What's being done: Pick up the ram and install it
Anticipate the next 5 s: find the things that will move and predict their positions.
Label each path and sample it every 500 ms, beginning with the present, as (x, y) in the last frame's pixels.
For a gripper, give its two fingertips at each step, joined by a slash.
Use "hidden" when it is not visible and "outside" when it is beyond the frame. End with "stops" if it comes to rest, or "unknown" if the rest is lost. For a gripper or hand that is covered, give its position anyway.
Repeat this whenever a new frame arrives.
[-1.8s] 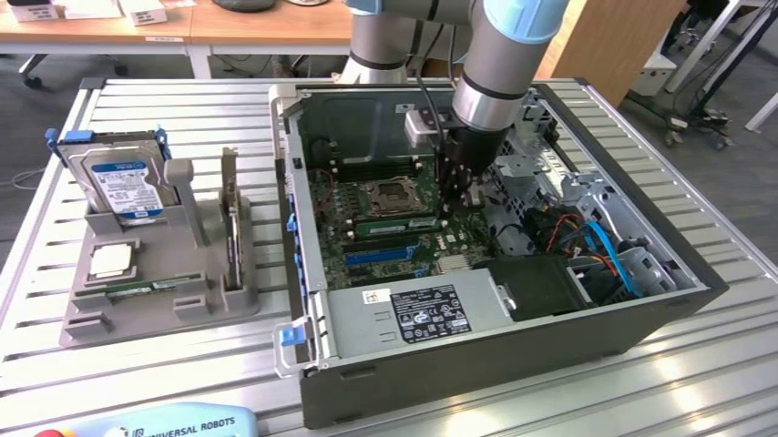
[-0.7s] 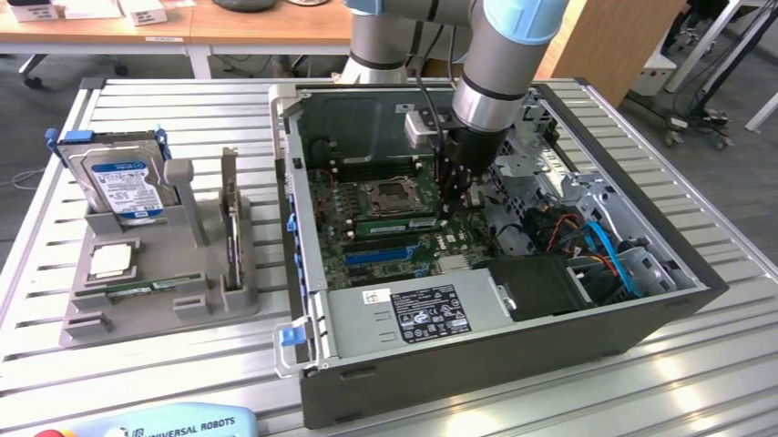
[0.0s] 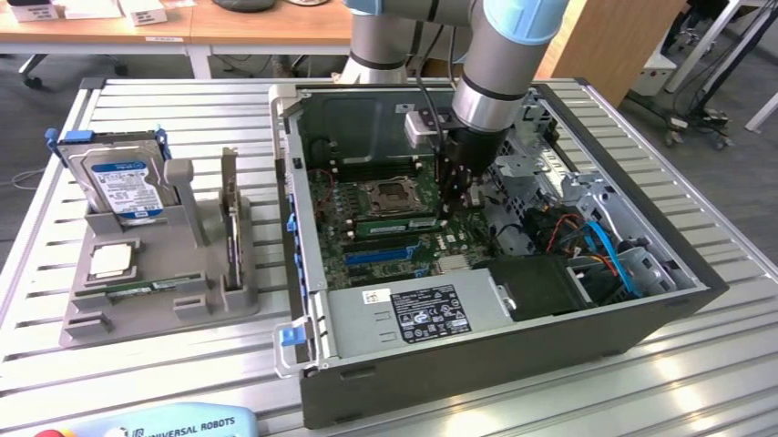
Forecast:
gripper: (442, 217)/(442, 217) (442, 215)/(442, 216) (444, 210)/(444, 210) (446, 205)/(446, 205) (446, 204)/(446, 204) (446, 204)/(446, 204) (437, 205)/(437, 205) (423, 206)/(423, 206) (408, 208)/(408, 208) (393, 210)/(393, 210) (387, 211)/(387, 211)

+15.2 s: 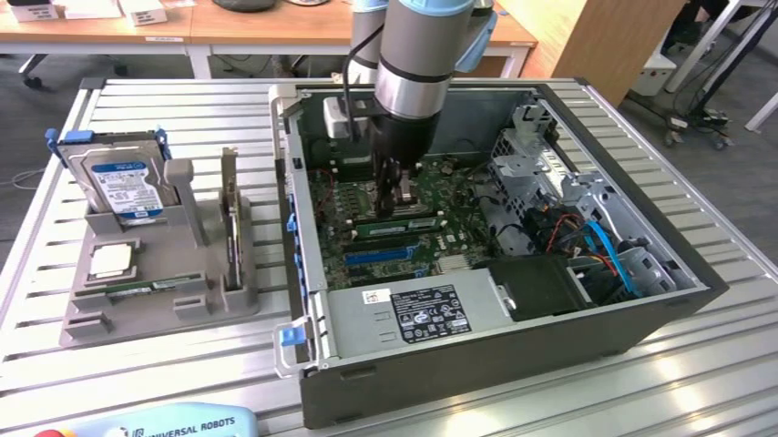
gripper: (383, 213)/(383, 213) (384, 207)/(384, 208) (385, 205)/(385, 205) (388, 205)/(388, 205) (398, 204)/(398, 204) (410, 203)/(410, 203) stops

